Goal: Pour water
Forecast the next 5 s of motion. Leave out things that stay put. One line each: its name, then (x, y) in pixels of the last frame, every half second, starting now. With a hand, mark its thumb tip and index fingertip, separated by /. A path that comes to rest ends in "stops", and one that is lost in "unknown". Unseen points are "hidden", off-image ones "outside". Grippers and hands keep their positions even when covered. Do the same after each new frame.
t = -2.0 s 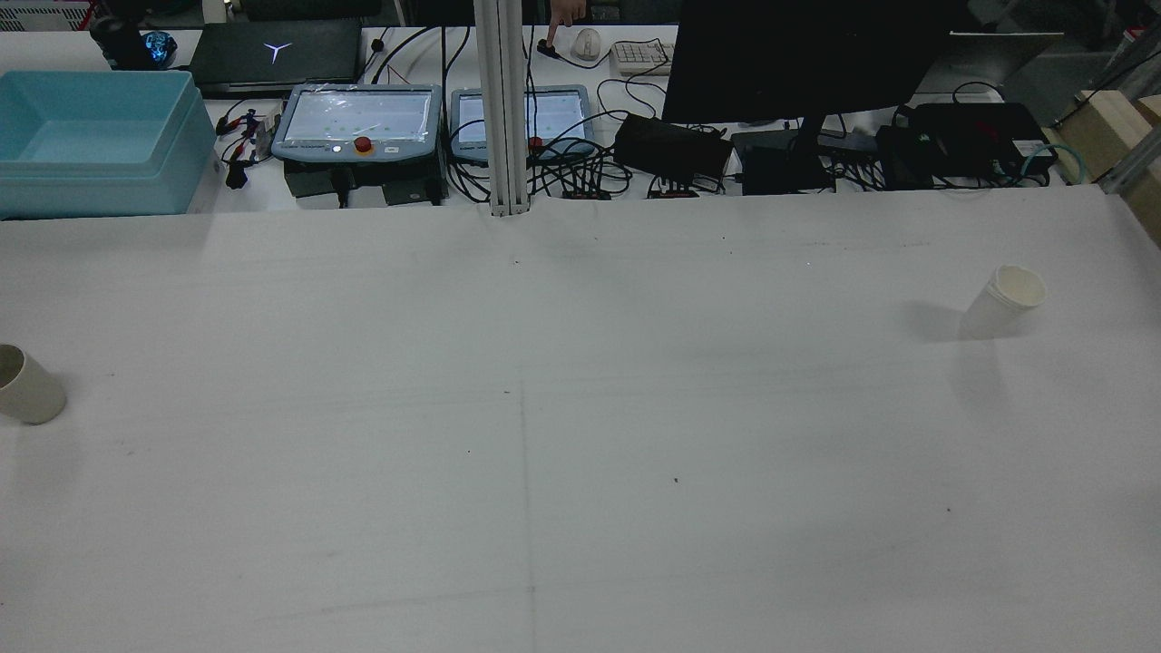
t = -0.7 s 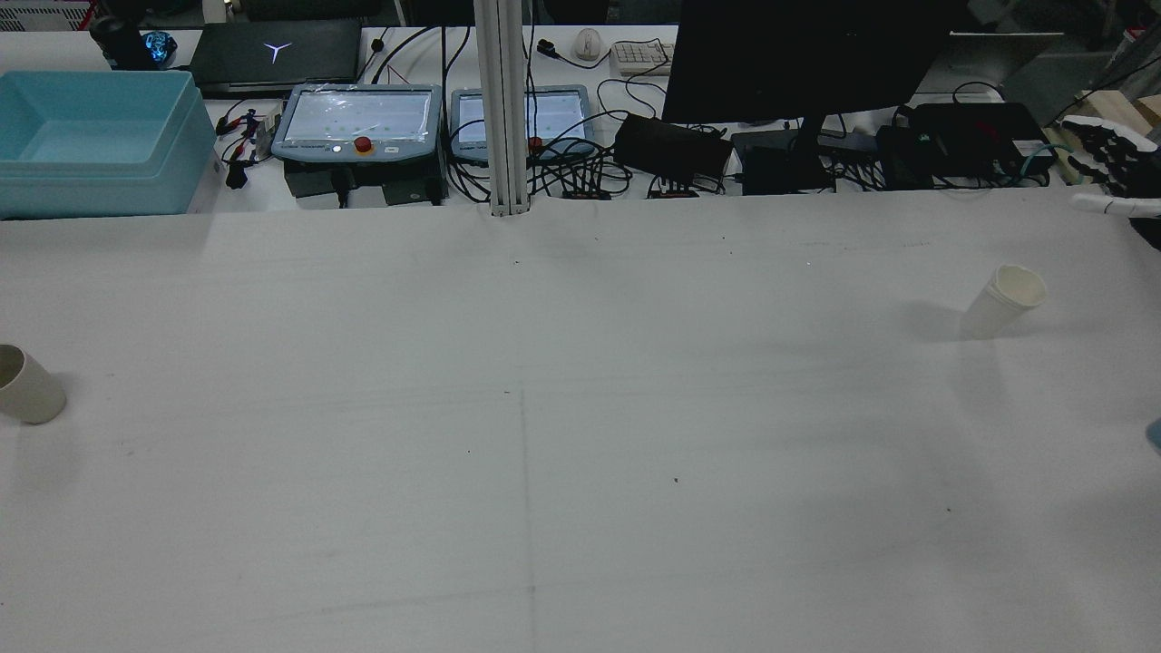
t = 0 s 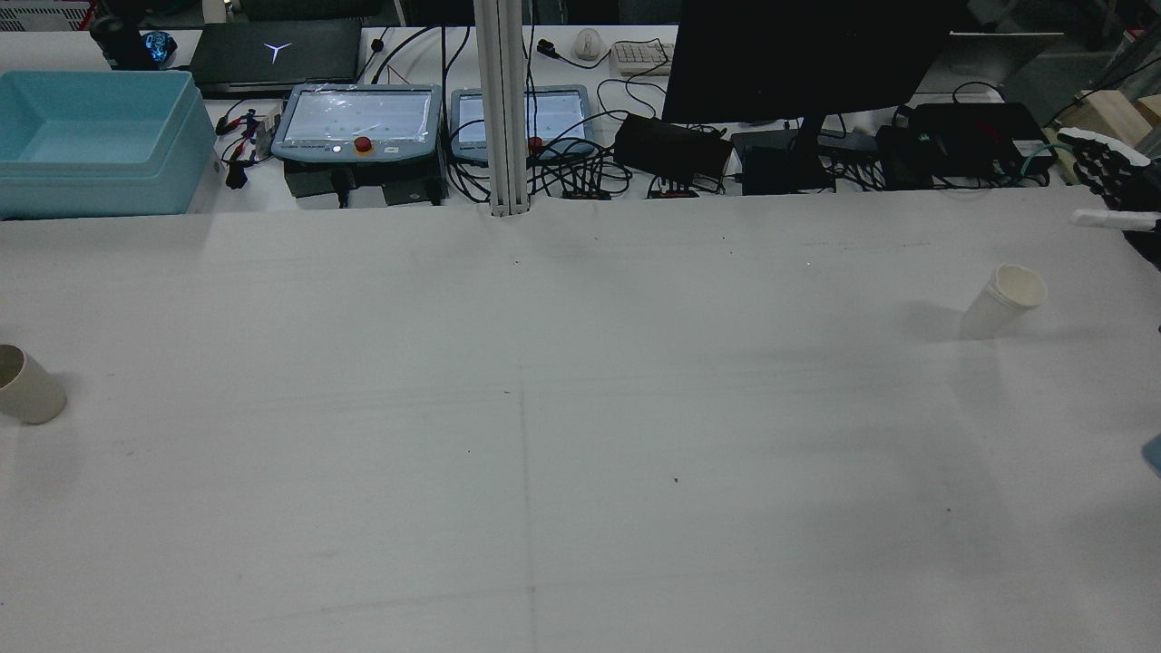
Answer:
beige paper cup: (25, 385) (25, 385) (25, 385) (25, 385) (26, 385) (33, 373) (46, 344) (61, 312) (57, 304) (47, 294) (31, 288)
left robot hand: outside outside (0, 426)/(15, 294) (3, 430)/(38, 305) (19, 439)/(48, 338) (47, 428)/(50, 347) (71, 395)/(69, 317) (92, 364)/(88, 283) (86, 357)/(83, 275) (72, 346)/(69, 263) (48, 341)/(44, 257)
right robot hand: (1072, 218)/(1059, 131) (1081, 220)/(1068, 134) (1092, 221)/(1079, 134) (1098, 221)/(1087, 133) (1103, 225)/(1095, 135) (1107, 227)/(1101, 136) outside (1130, 316)/(1125, 236) (1097, 335)/(1091, 256) (1050, 339)/(1047, 261) (1000, 342)/(998, 271)

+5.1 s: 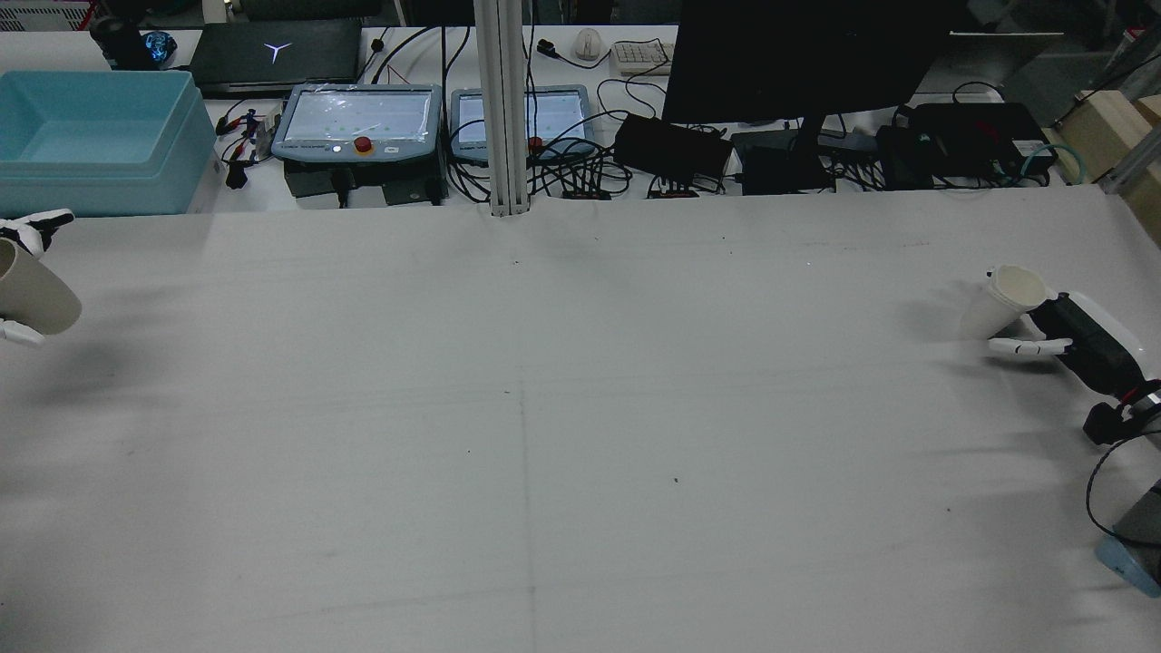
beige paper cup: (27, 287) (24, 288) (22, 290) (146, 303) (276, 315) (406, 328) (443, 318) (479, 307) (459, 295) (285, 280) (127, 276)
white paper cup: (1001, 301) (1016, 295) (1030, 289) (995, 203) (958, 113) (921, 24) (823, 101) (725, 179) (719, 208) (961, 104) (1115, 101)
left robot hand: (42, 341)/(38, 256) (36, 343)/(34, 256) (31, 345)/(29, 256) (155, 362)/(161, 273) (285, 379)/(300, 292) (415, 397)/(439, 310) (451, 387)/(475, 300) (487, 376)/(511, 289) (467, 363)/(490, 277) (296, 345)/(319, 261) (136, 341)/(158, 252)
right robot hand: (989, 343)/(987, 274) (1001, 330)/(993, 278) (1013, 316)/(999, 283) (975, 231)/(959, 196) (935, 143)/(916, 105) (894, 54)/(873, 14) (809, 138)/(789, 78) (723, 222)/(706, 141) (719, 256)/(704, 165) (933, 155)/(917, 87) (1082, 144)/(1068, 94)

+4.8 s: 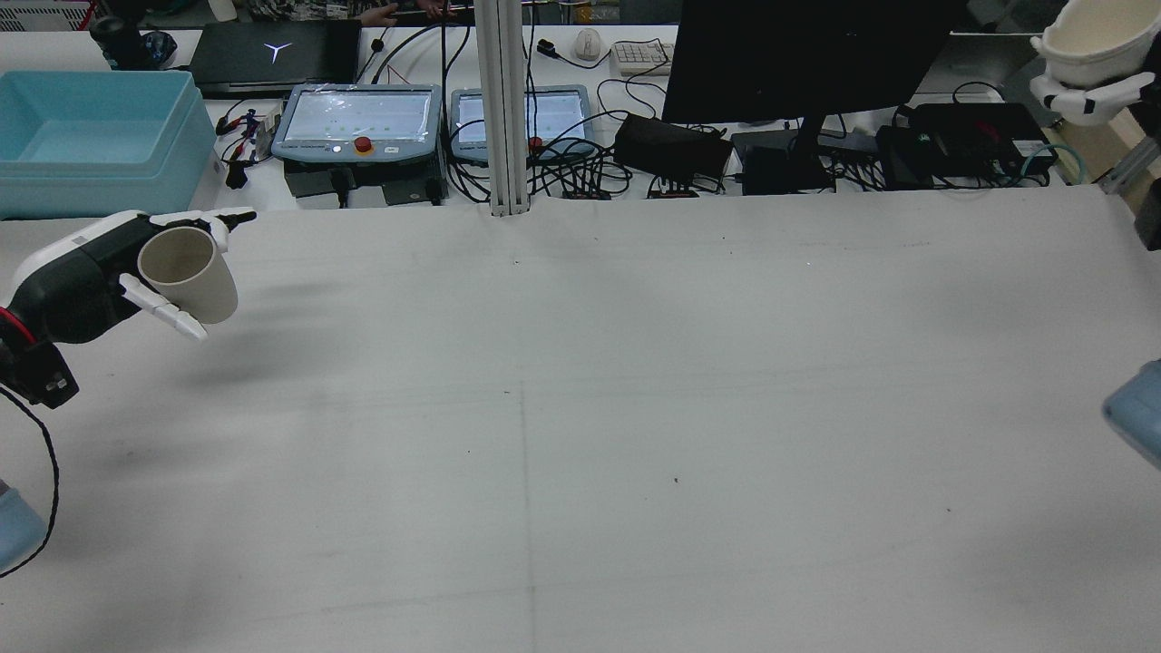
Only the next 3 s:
beige paper cup: (191, 272) (50, 280) (5, 335) (2, 365) (17, 382) (76, 393) (136, 403)
white paper cup: (1094, 47) (1140, 165) (1145, 223) (1062, 250) (996, 262) (983, 282) (998, 299)
left robot hand: (203, 336)/(225, 252) (56, 348)/(76, 252) (2, 381)/(3, 285) (0, 406)/(0, 315) (19, 440)/(31, 347) (73, 453)/(91, 366) (96, 446)/(103, 372)
right robot hand: (1050, 100)/(1034, 44) (1119, 197)/(1109, 154) (1128, 248)/(1114, 222) (1105, 252)/(1113, 177) (1097, 257)/(1114, 160) stops

